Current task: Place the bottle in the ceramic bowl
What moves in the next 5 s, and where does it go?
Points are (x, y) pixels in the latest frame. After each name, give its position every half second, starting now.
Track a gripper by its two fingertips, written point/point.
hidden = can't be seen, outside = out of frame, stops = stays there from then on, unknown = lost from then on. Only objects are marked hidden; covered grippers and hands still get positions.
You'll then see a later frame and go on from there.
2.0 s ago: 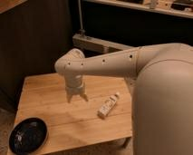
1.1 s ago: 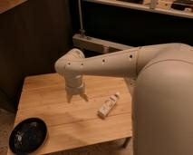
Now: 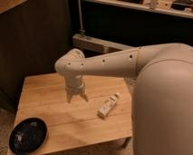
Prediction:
robot's right gripper: (69, 101)/(87, 99) (69, 101)/(87, 99) (69, 101)/(87, 99) (69, 101)/(87, 99) (69, 101)/(87, 99) (69, 100)/(88, 99) (84, 91)/(102, 93) (96, 90)/(113, 95) (99, 95)/(115, 100) (100, 98)/(116, 104) (100, 100)/(115, 105)

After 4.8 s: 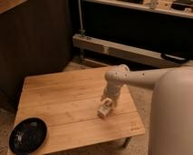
white labeled bottle: (108, 106) (108, 106) (108, 105) (98, 100) (77, 98) (53, 103) (37, 109) (34, 111) (27, 118) (26, 124) (26, 128)
robot's right gripper: (101, 99)/(116, 105) (100, 101)/(114, 107) (101, 103)/(113, 108) (98, 97)/(100, 98) (78, 93)/(79, 92) (54, 99)/(55, 98) (36, 110)/(37, 108) (36, 110)/(37, 109) (26, 117)/(27, 116) (24, 124)/(26, 122) (22, 135)/(30, 121)

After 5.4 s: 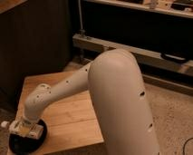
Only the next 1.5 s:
white labeled bottle: (24, 129) (25, 133) (25, 136) (25, 137)

